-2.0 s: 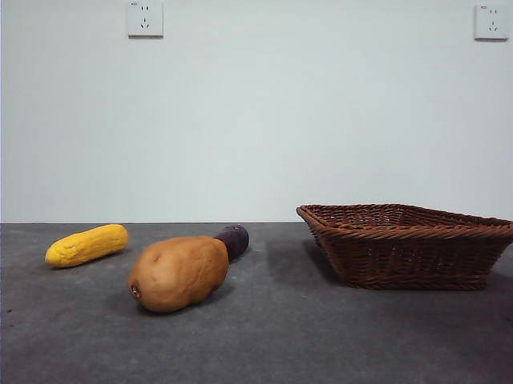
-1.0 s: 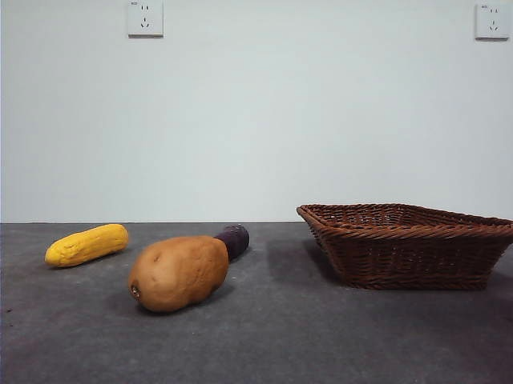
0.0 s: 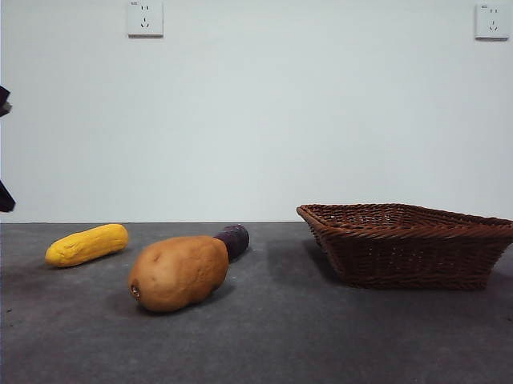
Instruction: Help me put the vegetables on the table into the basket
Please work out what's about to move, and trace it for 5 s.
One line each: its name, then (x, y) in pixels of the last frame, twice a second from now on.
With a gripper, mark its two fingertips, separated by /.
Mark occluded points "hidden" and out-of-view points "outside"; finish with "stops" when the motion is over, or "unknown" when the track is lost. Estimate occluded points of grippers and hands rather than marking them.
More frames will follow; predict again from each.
yellow corn cob: (87, 245) (87, 245) (87, 245) (87, 245) (87, 245) (87, 245) (89, 242) (153, 178) (272, 106) (342, 105) (343, 130)
brown wicker basket: (406, 245) (406, 245) (406, 245) (407, 243) (413, 215) (436, 127) (408, 78) (422, 99) (441, 122) (437, 123) (430, 122)
left gripper: (0, 216)/(13, 210) (0, 211)/(47, 205) (0, 183)/(59, 173) (0, 194)/(65, 185) (10, 202)/(64, 194) (48, 226)/(111, 219) (64, 241)/(111, 245) (136, 174)/(167, 172) (249, 109)/(287, 94) (308, 105)/(348, 86) (253, 106)/(310, 75)
right gripper: outside outside (459, 171)/(508, 177) (431, 219)/(479, 226) (449, 204)/(456, 204) (473, 119)/(480, 118) (453, 57)/(460, 56) (455, 78)/(462, 77) (473, 96)/(481, 95) (471, 97)/(479, 96) (459, 96)/(467, 95)

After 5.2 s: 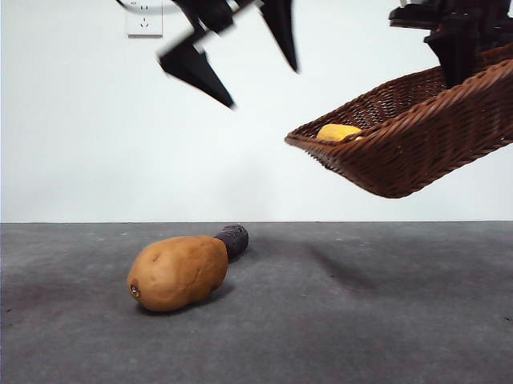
yellow corn cob: (343, 139) (352, 140) (352, 140) (352, 140) (346, 138) (321, 128) hidden (325, 130) (398, 136) stops
brown potato: (178, 273) (178, 273) (178, 273) (180, 263) (207, 165) (293, 28) (344, 83) (390, 109) (461, 114) (465, 112) (465, 112)
purple eggplant with green stem: (221, 248) (221, 248) (221, 248) (221, 248) (221, 248) (221, 248) (221, 248) (221, 248) (221, 248) (221, 248) (225, 226)
brown wicker basket: (427, 122) (433, 125) (433, 125) (433, 125) (427, 122) (391, 109) (369, 105) (408, 116) (467, 129) (471, 126) (471, 126)
left gripper: (233, 107)/(297, 71) (169, 119)/(233, 96) (152, 225)/(215, 229) (154, 257)/(216, 272) (184, 159)/(241, 164) (266, 41)/(323, 22) (304, 87)/(378, 49) (259, 102)/(331, 60) (206, 166)/(264, 150) (207, 236)/(254, 229) (216, 220)/(241, 218)
right gripper: (455, 96)/(463, 94) (463, 99)/(471, 98) (463, 99)/(471, 98) (463, 99)/(471, 98) (458, 98)/(466, 96) (422, 88)/(430, 86) (397, 83)/(405, 81) (444, 90)/(449, 88) (511, 95)/(511, 94) stops

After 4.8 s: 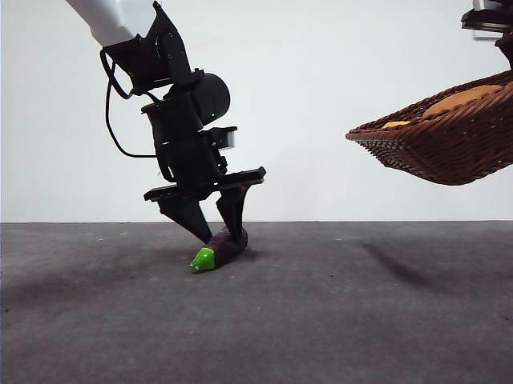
yellow corn cob: (401, 134) (401, 134) hidden hidden hidden (332, 189) (334, 227) stops
brown potato: (465, 112) (465, 112) hidden hidden (348, 100) (384, 185) (383, 238) stops
purple eggplant with green stem: (221, 248) (233, 187) (292, 23) (305, 15) hidden hidden (362, 225) stops
brown wicker basket: (471, 126) (471, 126) (438, 86) (362, 72) (375, 108) (402, 193) (399, 245) stops
left gripper: (210, 244)/(238, 241) (225, 180)/(246, 178) (274, 19)/(302, 9) (287, 16)/(314, 2) (281, 47)/(341, 0) outside outside outside outside outside outside
right gripper: (511, 94)/(511, 93) (511, 94)/(511, 93) (475, 73)/(483, 72) (401, 58)/(409, 57) (410, 91)/(418, 90) (435, 178)/(442, 178) (429, 223)/(456, 228) (424, 206)/(483, 218) outside outside outside

